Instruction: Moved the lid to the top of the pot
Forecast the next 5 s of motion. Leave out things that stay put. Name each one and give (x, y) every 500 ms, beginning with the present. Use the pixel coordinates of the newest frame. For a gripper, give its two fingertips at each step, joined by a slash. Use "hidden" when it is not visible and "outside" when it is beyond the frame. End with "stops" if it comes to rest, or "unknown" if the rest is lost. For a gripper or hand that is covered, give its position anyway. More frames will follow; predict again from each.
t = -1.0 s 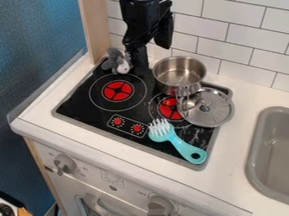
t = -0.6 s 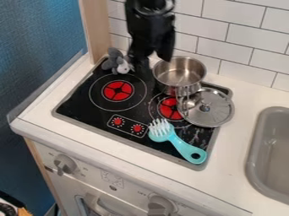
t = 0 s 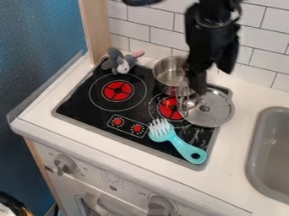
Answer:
round steel pot lid: (206, 107) (206, 107) (206, 107) (206, 108) (206, 108) (210, 102) (217, 93) (218, 82) (198, 68) (187, 71) (177, 74)
black robot gripper: (199, 94)/(226, 74) (201, 106)/(225, 87) (203, 117)/(224, 101) (199, 113)/(215, 102) (198, 110)/(208, 103) (202, 105)/(211, 98) (208, 96)/(217, 89) (209, 86)/(218, 79) (189, 72)/(198, 65) (178, 74)/(187, 67) (169, 76)/(178, 69)

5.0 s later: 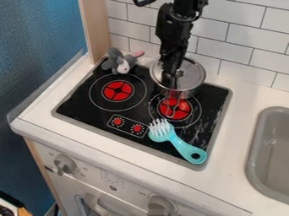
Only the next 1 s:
black robot gripper: (169, 76)/(178, 69) (170, 78)/(180, 70) (168, 78)/(183, 65)

